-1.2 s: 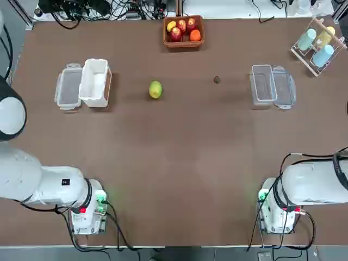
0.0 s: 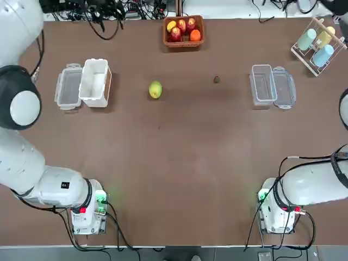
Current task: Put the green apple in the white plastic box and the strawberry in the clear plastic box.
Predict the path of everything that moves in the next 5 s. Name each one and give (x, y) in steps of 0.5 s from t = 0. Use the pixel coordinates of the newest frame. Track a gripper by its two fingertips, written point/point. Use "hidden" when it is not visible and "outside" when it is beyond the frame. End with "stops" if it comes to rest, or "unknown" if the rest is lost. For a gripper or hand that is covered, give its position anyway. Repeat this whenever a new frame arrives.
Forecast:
green apple: (156, 90) (156, 90) (156, 90) (155, 89) (153, 84) (152, 79) (140, 71) (112, 59) (94, 64) (96, 75) (98, 79)
small red strawberry: (217, 80) (217, 80) (217, 80) hidden hidden hidden hidden hidden hidden (240, 66) (250, 71)
left gripper: (103, 31)/(122, 29) (131, 56)/(148, 54) (141, 74)/(157, 71) (146, 82)/(161, 80) (145, 81)/(160, 78) (145, 79)/(159, 77) (133, 74)/(147, 71) (106, 62)/(120, 59) (87, 68)/(103, 64) (86, 74)/(102, 70) (80, 58)/(97, 54)
right gripper: outside (233, 37)/(248, 47) (215, 61)/(228, 69) (208, 78)/(220, 84) (208, 79)/(220, 85) (209, 81)/(220, 86) (210, 82)/(220, 86) (214, 80)/(219, 83) (216, 79)/(220, 82) (233, 69)/(238, 71) (247, 72)/(252, 74)

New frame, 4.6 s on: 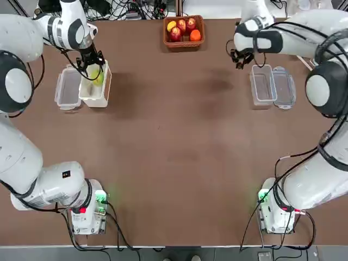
small red strawberry: (240, 66) (252, 72) (264, 78) (264, 78) (264, 80) (260, 88) (259, 92) stops
left gripper: (87, 76)/(103, 71) (78, 53)/(95, 50) (69, 31)/(88, 29) outside outside outside outside outside outside outside outside
right gripper: (237, 67)/(242, 69) (250, 73)/(254, 75) (262, 79)/(266, 81) (262, 79)/(266, 81) (262, 81)/(266, 83) (260, 82)/(268, 83) (263, 78)/(274, 78) (266, 59)/(281, 58) (269, 42)/(286, 41) (273, 26)/(292, 25) (276, 13)/(297, 13)

